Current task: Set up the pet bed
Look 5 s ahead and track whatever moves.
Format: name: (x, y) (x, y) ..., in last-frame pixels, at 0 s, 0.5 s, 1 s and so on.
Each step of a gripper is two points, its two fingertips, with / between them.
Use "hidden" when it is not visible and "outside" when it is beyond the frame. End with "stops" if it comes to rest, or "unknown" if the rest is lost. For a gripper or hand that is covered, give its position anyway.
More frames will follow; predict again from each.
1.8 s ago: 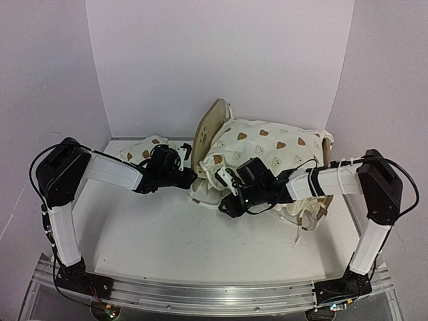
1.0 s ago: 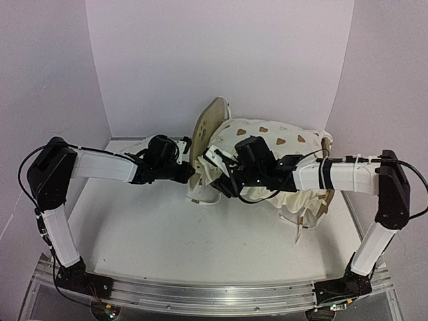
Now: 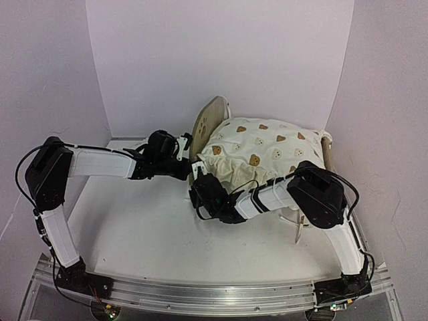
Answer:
robot's right gripper: (194, 187)/(202, 184) (200, 194)/(208, 191) (196, 182)/(206, 181) (194, 189)/(205, 188) (197, 189)/(198, 189) (208, 198)/(208, 198) (195, 193)/(198, 193) (194, 191)/(202, 191) (197, 197)/(207, 195) (203, 198)/(207, 197) (206, 202)/(206, 202)

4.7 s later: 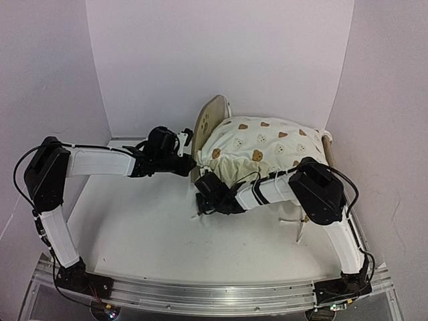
wooden pet bed frame: (260, 160) (260, 162) (260, 162) (261, 159) (261, 156) (262, 155) (264, 151) (264, 150) (264, 149) (264, 152) (260, 162)
cream bear-print ruffled mattress with ties: (267, 156) (266, 159) (267, 160) (268, 155) (268, 152) (269, 150) (270, 146) (270, 145) (270, 144) (269, 147) (268, 162)
robot's left gripper: (193, 163)/(196, 164) (192, 167)/(195, 168) (192, 170)/(195, 171) (194, 162)/(197, 163) (195, 160)/(197, 160) (195, 159)/(197, 160) (197, 151)/(199, 152) (197, 151)/(200, 151) (196, 148)/(199, 149) (196, 150)/(199, 150) (191, 172)/(193, 173)
robot's right gripper: (206, 197)/(206, 197) (205, 204)/(205, 204) (200, 196)/(210, 193) (195, 198)/(206, 194) (199, 195)/(210, 192) (195, 195)/(203, 189) (197, 190)/(204, 187) (199, 181)/(211, 179) (203, 169)/(211, 168) (201, 185)/(202, 185) (195, 212)/(196, 212)

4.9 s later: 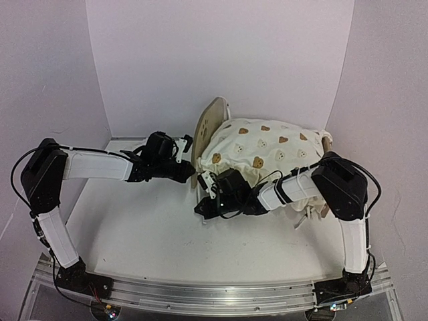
robot's left gripper: (192, 170)/(194, 170) (189, 171)/(191, 171) (179, 191)/(189, 186) (195, 203)/(199, 194) (203, 193)/(203, 193) (195, 197)/(195, 197) (190, 203)/(190, 203) (191, 210)/(191, 210) (189, 210)/(190, 209) (186, 220)/(187, 220) (188, 217)/(188, 217)
robot's right gripper: (196, 211)/(196, 211) (188, 200)/(188, 200) (186, 196)/(186, 196) (190, 211)/(191, 211) (194, 218)/(204, 213) (201, 175)/(217, 170) (203, 165)/(219, 160) (194, 197)/(208, 192) (206, 201)/(217, 199) (212, 203)/(217, 202) (214, 206)/(214, 206)

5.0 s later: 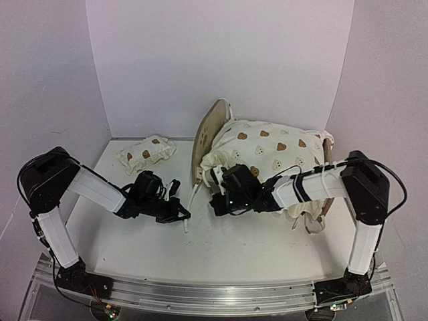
robot's left gripper: (189, 216)/(190, 216) (190, 214)/(190, 214) (188, 215)/(188, 215) (189, 213)/(190, 213) (193, 207)/(193, 206) (194, 197)/(195, 197) (195, 193)/(195, 193) (193, 190)/(194, 189) (191, 191)/(191, 191) (188, 203)/(188, 203) (187, 208)/(187, 208)
robot's right gripper: (212, 204)/(212, 204) (180, 174)/(180, 173) (181, 188)/(182, 188) (183, 196)/(194, 194) (206, 191)/(216, 189) (197, 205)/(208, 202) (180, 190)/(192, 190) (185, 188)/(187, 188) (199, 203)/(199, 203) (208, 203)/(208, 203) (201, 191)/(201, 191)

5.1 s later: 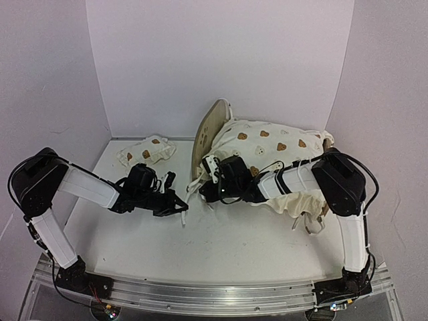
robot's left gripper: (186, 208)/(187, 207) (177, 193)/(189, 191) (189, 184)/(199, 182) (198, 183)/(200, 182) (193, 192)/(194, 192) (184, 178)/(185, 178) (185, 173)/(189, 173) (191, 177)/(195, 176) (195, 178)/(199, 178) (197, 179)/(197, 179) (198, 176)/(198, 176)
robot's right gripper: (201, 191)/(201, 191) (200, 187)/(200, 187) (200, 187)/(201, 187) (200, 186)/(201, 186) (195, 184)/(196, 184) (193, 182)/(193, 181) (193, 181)/(193, 181) (194, 181)/(194, 181) (194, 183)/(195, 183) (196, 186)/(201, 184) (189, 201)/(200, 196)

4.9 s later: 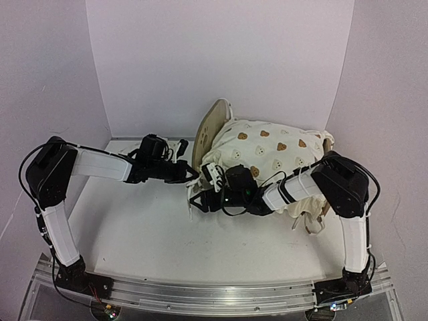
robot's left gripper: (198, 176)/(198, 176) (199, 171)/(200, 171) (197, 145)/(198, 145) (193, 125)/(193, 125) (193, 121)/(194, 121) (165, 143)/(166, 143) (173, 161)/(174, 161) (164, 177)/(170, 171) (172, 168)/(193, 164) (182, 168)/(199, 162) (171, 175)/(187, 167)
robot's right gripper: (191, 201)/(202, 197) (191, 202)/(191, 202) (203, 209)/(203, 209) (209, 200)/(209, 200) (211, 198)/(212, 197) (212, 194)/(213, 194) (216, 198)/(216, 198) (218, 202)/(230, 194) (277, 164)/(294, 159) (214, 153)/(226, 149) (194, 172)/(200, 169)

